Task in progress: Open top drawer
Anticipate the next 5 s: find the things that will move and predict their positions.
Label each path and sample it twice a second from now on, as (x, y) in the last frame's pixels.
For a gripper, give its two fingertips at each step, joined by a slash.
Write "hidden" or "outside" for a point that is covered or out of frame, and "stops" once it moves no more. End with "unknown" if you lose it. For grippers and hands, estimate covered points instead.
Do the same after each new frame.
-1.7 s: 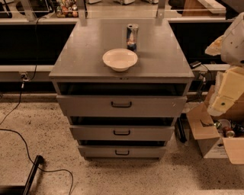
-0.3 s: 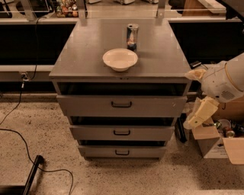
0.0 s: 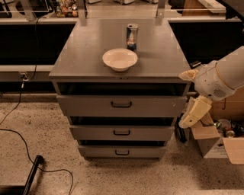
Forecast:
robot gripper: (179, 76)/(181, 126) (171, 88)/(169, 128) (170, 89)/(164, 126) (169, 89)/(163, 127) (166, 90)/(162, 129) (163, 90)/(161, 129) (161, 87)/(161, 126) (156, 90)/(158, 124) (155, 95)/(157, 123) (155, 98)/(157, 123) (155, 101)/(157, 123)

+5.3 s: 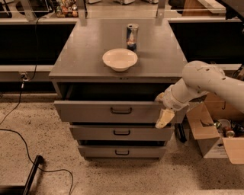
grey top drawer: (121, 92) (121, 91) (121, 91) (121, 93) (121, 100) (121, 110) (121, 114) stops
robot gripper: (155, 100)/(158, 127) (156, 94)/(159, 131) (155, 95)/(159, 132) (154, 101)/(159, 134) (154, 112)/(162, 137) (158, 115)/(169, 140) (156, 104)/(174, 145) (154, 103)/(172, 144) (153, 109)/(167, 139) (155, 117)/(163, 136) (157, 121)/(163, 134)

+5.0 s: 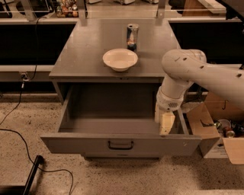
grey top drawer: (121, 113) (121, 112) (121, 112) (121, 112) (121, 112) (121, 112) (121, 112) (121, 112) (121, 112) (121, 115) (121, 120)
robot gripper: (157, 121)/(163, 134) (155, 111)/(164, 134) (153, 102)/(165, 134) (154, 100)/(167, 134) (154, 97)/(170, 134) (157, 106)/(165, 129) (158, 115)/(161, 120) (153, 122)/(156, 125) (149, 128)/(152, 131) (147, 134)/(151, 137) (150, 141)/(153, 144)

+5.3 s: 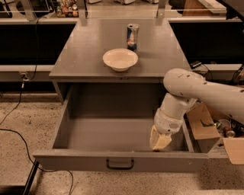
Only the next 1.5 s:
grey top drawer: (120, 124) (120, 126) (120, 128) (120, 129)
robot gripper: (151, 146)/(155, 149) (159, 144)/(162, 147) (167, 141)/(169, 145) (172, 139)/(174, 143)

